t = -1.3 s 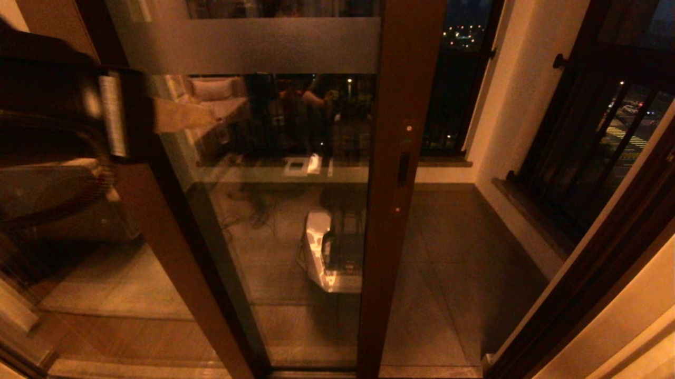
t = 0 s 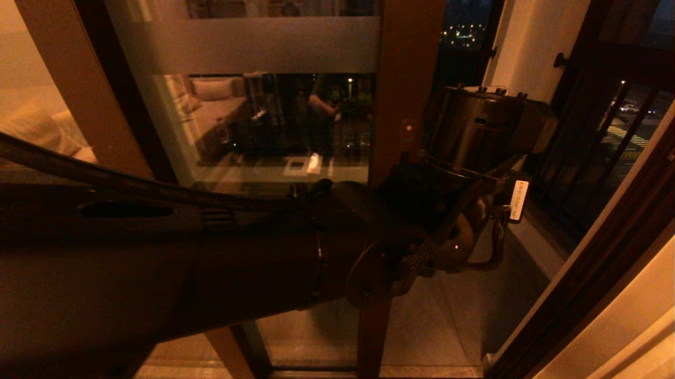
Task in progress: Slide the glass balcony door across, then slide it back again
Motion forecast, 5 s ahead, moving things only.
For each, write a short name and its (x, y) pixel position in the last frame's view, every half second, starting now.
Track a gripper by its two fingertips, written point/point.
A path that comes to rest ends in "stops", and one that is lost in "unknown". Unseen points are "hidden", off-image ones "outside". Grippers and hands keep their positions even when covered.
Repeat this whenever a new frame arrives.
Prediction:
sliding glass door: (289, 174) (288, 174) (288, 174) (287, 174) (282, 174) (278, 174) (269, 174) (264, 174) (254, 174) (244, 174) (236, 174)
left gripper: (464, 181)/(470, 184) (445, 178)/(451, 181) (425, 175)/(431, 177) (407, 172)/(412, 174) (398, 170)/(403, 172) (390, 169)/(395, 171) (374, 165)/(379, 167) (362, 168)/(367, 170) (342, 166)/(347, 168) (322, 165)/(327, 167) (307, 166)/(312, 168)

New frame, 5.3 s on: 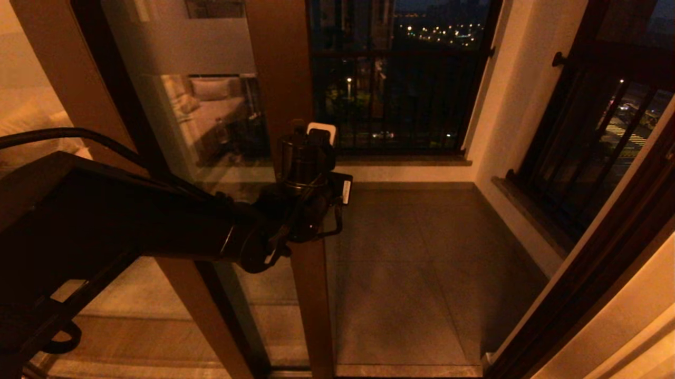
sliding glass door: (232, 174) (227, 174) (222, 174) (217, 175) (210, 176) (207, 176) (204, 176) (200, 177) (196, 178) (192, 179) (190, 179)
left gripper: (301, 166)/(306, 168) (290, 167)/(296, 169) (280, 168)/(285, 170) (269, 168)/(274, 170) (255, 166)/(261, 168) (247, 166)/(253, 168) (239, 167)/(245, 169) (231, 168)/(237, 171) (221, 169)/(227, 172) (211, 169)/(216, 172) (205, 169)/(211, 172)

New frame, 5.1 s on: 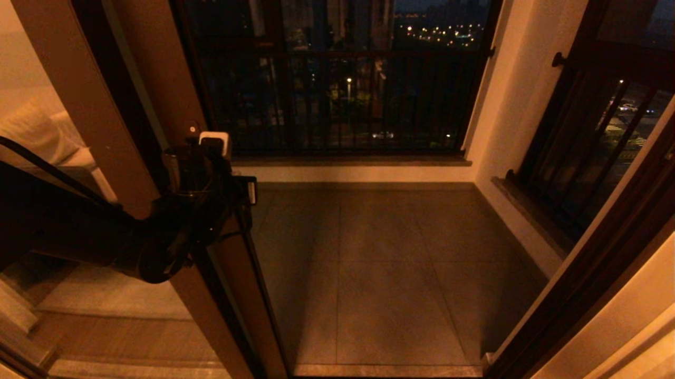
left gripper: (205, 169)/(210, 172) (197, 169)/(203, 172) (196, 168)/(201, 169) (219, 159)/(225, 161) (191, 170)/(193, 177) (203, 168)/(205, 175) (216, 167)/(216, 173) (222, 166)/(222, 172) (219, 169)/(219, 174) (219, 173)/(219, 178) (223, 174)/(223, 179)

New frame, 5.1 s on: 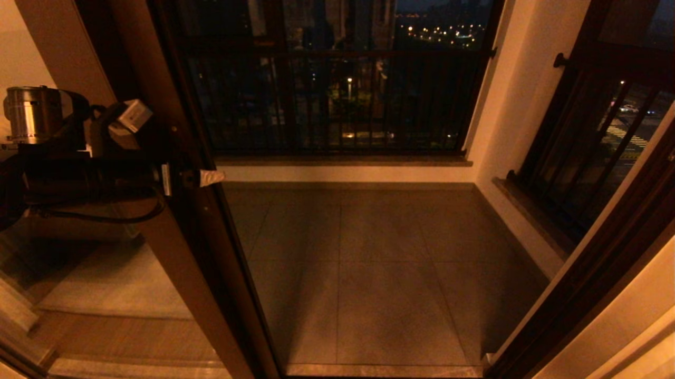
left gripper: (224, 174)/(224, 179) (230, 173)/(230, 178) (235, 172)/(235, 177) (240, 171)/(240, 177) (243, 171)/(243, 176) (244, 174)/(244, 178) (248, 176)/(248, 180) (257, 179)/(257, 184) (252, 182)/(252, 186) (241, 178)/(242, 183) (246, 178)/(247, 182)

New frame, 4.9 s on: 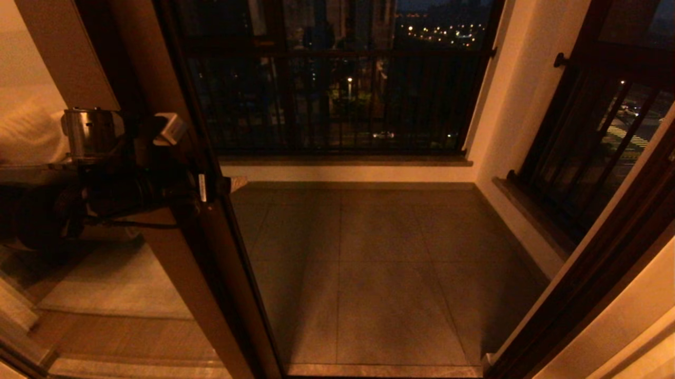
sliding glass door: (187, 180) (188, 180) (188, 180) (189, 180) (192, 179) (195, 178) (196, 178) (198, 178) (201, 177) (206, 177) (211, 176)
left gripper: (246, 178)/(247, 182) (250, 175)/(251, 179) (251, 175)/(252, 179) (252, 176)/(253, 180) (260, 178)/(261, 183) (269, 181)/(270, 186) (274, 183)/(276, 188) (277, 180)/(280, 186) (285, 180)/(287, 186) (294, 182)/(296, 188) (304, 184)/(306, 189)

